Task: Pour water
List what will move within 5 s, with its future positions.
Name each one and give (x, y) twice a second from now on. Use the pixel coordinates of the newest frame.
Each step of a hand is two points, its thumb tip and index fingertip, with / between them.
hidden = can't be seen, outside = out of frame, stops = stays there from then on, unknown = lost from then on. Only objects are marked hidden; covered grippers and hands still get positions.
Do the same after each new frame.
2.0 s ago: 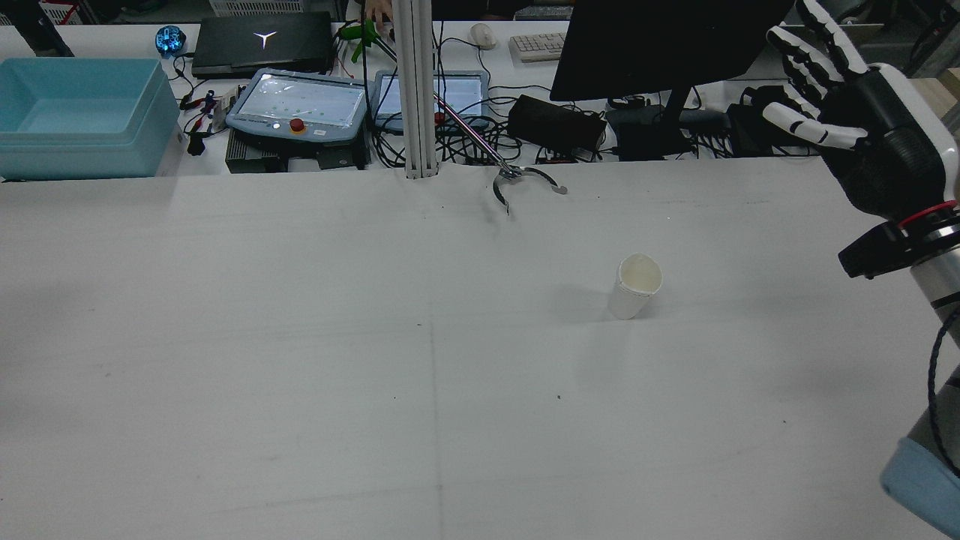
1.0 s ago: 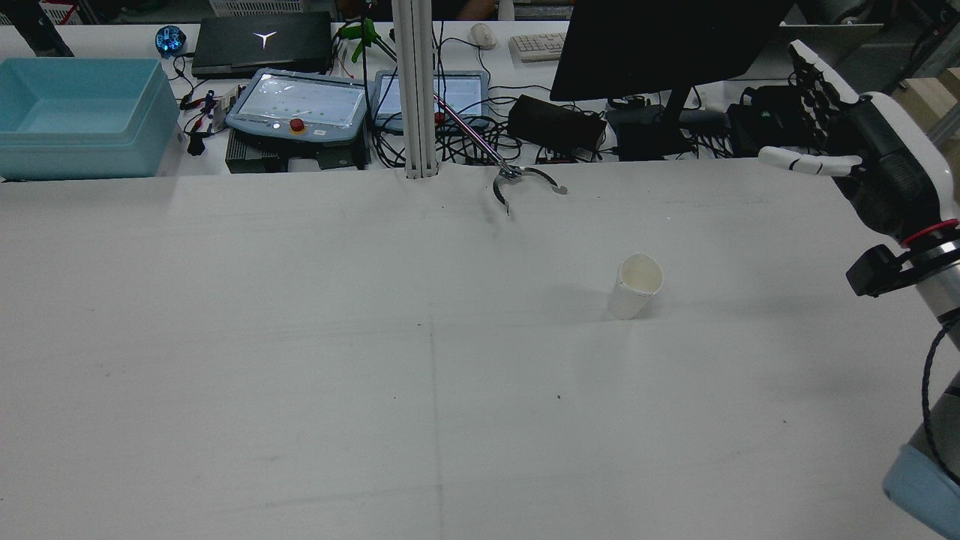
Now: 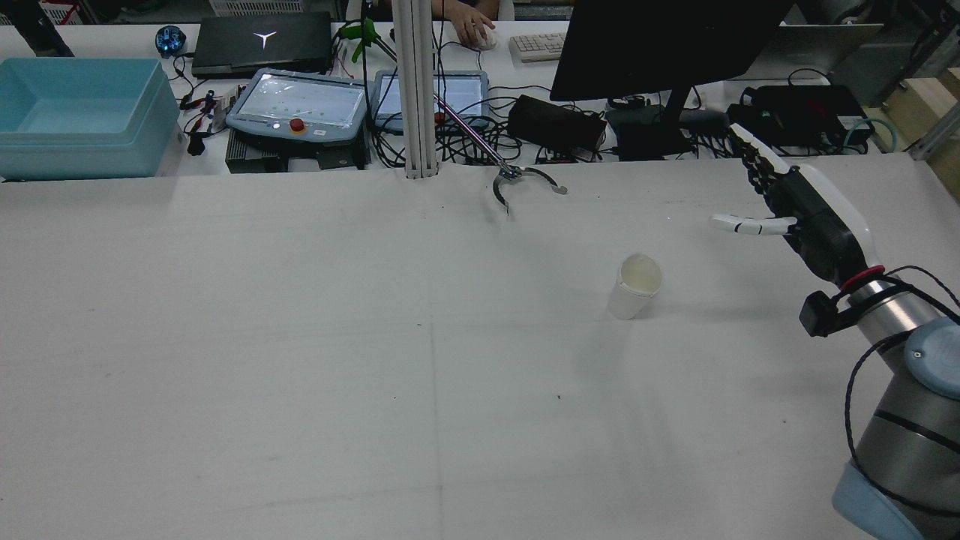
right robot hand: (713, 219)/(730, 126) (709, 222)/(726, 129) (706, 222)/(723, 132) (706, 222)/(721, 132) (700, 219)/(717, 129) (698, 219)/(715, 129) (697, 218)/(713, 128) (696, 216)/(713, 126) (693, 215)/(710, 123) (671, 236)/(684, 147) (655, 262)/(666, 177)

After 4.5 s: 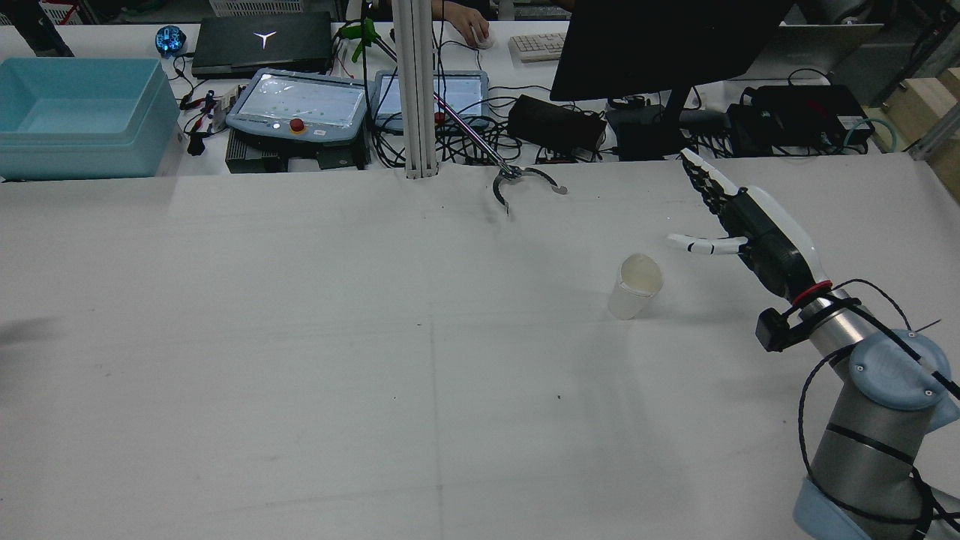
white paper cup: (634, 285) (634, 285) (634, 285) (634, 285) (633, 282) (634, 271) (641, 239) (649, 206) (637, 194) (570, 238) (521, 287)
beige cup: hidden hidden hidden hidden hidden hidden hidden (221, 336) (359, 362) (411, 380) (422, 384)
left robot hand: outside outside outside outside outside outside (3, 339)/(29, 311) (210, 368)/(226, 330) (381, 403)/(397, 363) (431, 422)/(447, 382) (443, 427)/(458, 388)
right robot hand: (669, 239)/(681, 150) (654, 265)/(665, 180) (639, 291)/(648, 210) (627, 300)/(636, 225) (616, 296)/(621, 227) (620, 285)/(610, 223) (621, 259)/(602, 191) (626, 229)/(603, 154) (612, 222)/(589, 139) (544, 271)/(507, 177) (511, 328)/(445, 243)

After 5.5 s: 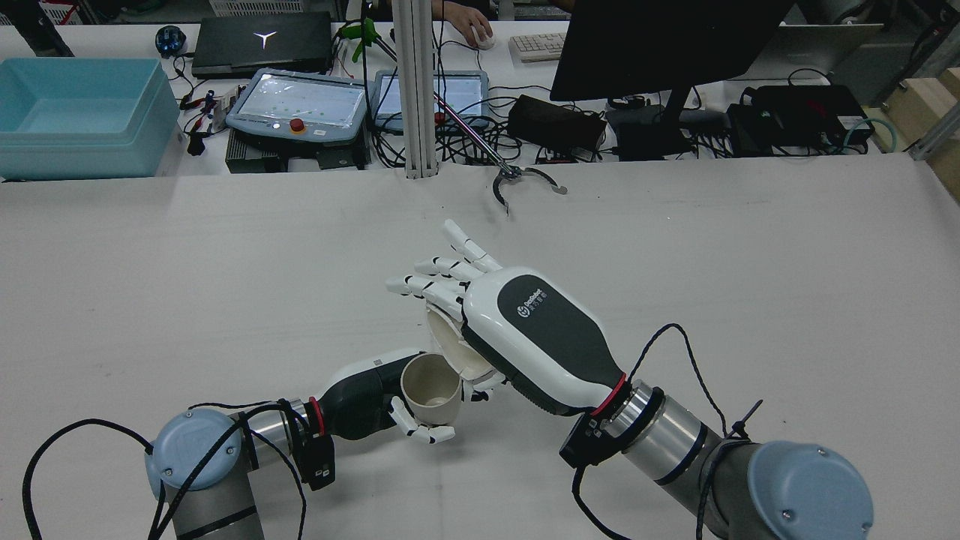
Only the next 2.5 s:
white paper cup: (471, 333) (473, 345) (490, 303) (576, 213) (663, 161) (718, 141)
beige cup: (432, 388) (435, 388) (421, 374) (327, 321) (154, 296) (3, 297)
left robot hand: (453, 432)/(468, 391) (456, 432)/(471, 391) (443, 417)/(458, 377) (352, 360)/(364, 321) (181, 330)/(186, 291) (30, 326)/(30, 288)
right robot hand: (466, 382)/(389, 285) (471, 390)/(387, 298) (485, 350)/(406, 242) (554, 250)/(505, 134) (633, 190)/(613, 71) (687, 166)/(682, 44)
human hand: (492, 33)/(485, 40) (492, 33)/(485, 40) (494, 31)/(485, 40) outside outside (393, 19)/(384, 31)

